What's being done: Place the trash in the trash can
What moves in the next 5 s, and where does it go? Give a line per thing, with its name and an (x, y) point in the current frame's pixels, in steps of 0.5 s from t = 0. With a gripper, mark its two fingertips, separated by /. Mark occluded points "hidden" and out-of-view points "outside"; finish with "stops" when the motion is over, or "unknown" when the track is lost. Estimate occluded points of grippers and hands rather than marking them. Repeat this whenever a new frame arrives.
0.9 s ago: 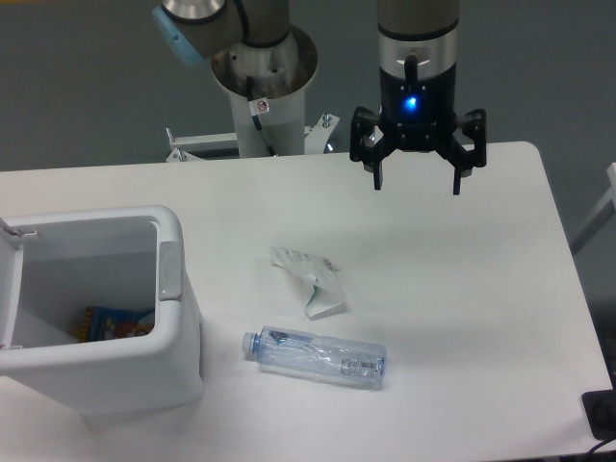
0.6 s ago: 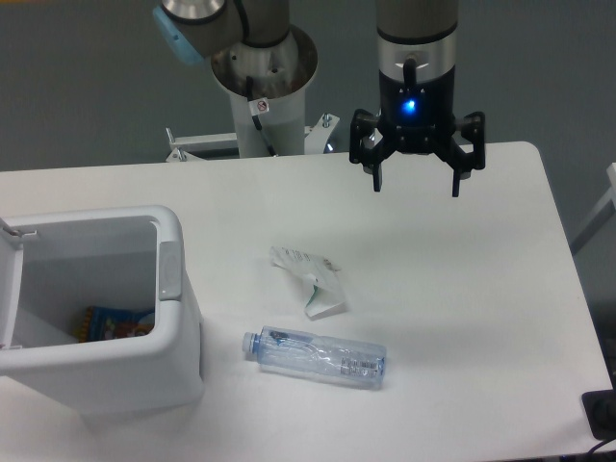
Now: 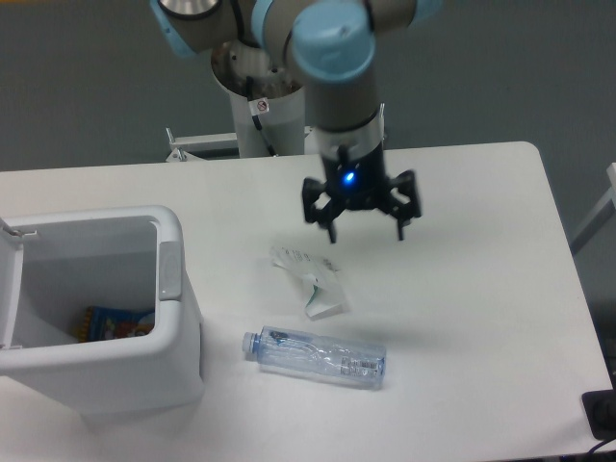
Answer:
crumpled white wrapper: (312, 279) (312, 279) (312, 279) (323, 284) (314, 275) (237, 268) (160, 261) (119, 274) (121, 311) (116, 325) (116, 325)
gripper: (401, 234)/(339, 237) (336, 263)/(283, 271) (326, 263)/(277, 270) (308, 269)/(300, 271) (328, 249)/(328, 249) (344, 264)/(344, 264) (277, 228)/(277, 228) (85, 216)/(85, 216) (136, 226)/(50, 199) (323, 251)/(274, 273) (392, 292)/(365, 334)

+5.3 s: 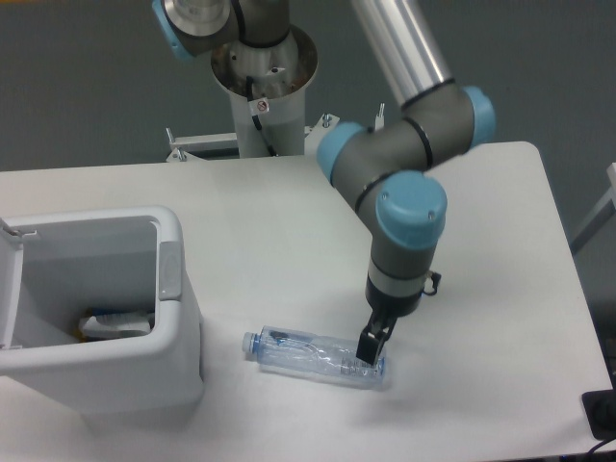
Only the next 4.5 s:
clear plastic bottle: (317, 357) (317, 357) (317, 357) (317, 357) (318, 351) (319, 346) (352, 345) (410, 334) (269, 291) (104, 280)
gripper: (395, 314)/(372, 358) (396, 336)/(376, 382) (386, 341)/(366, 386) (381, 345)/(360, 390) (375, 352)/(358, 385) (374, 356)/(360, 384) (405, 363)/(390, 394) (492, 335)/(470, 366) (315, 302)/(256, 301) (104, 307)/(43, 293)

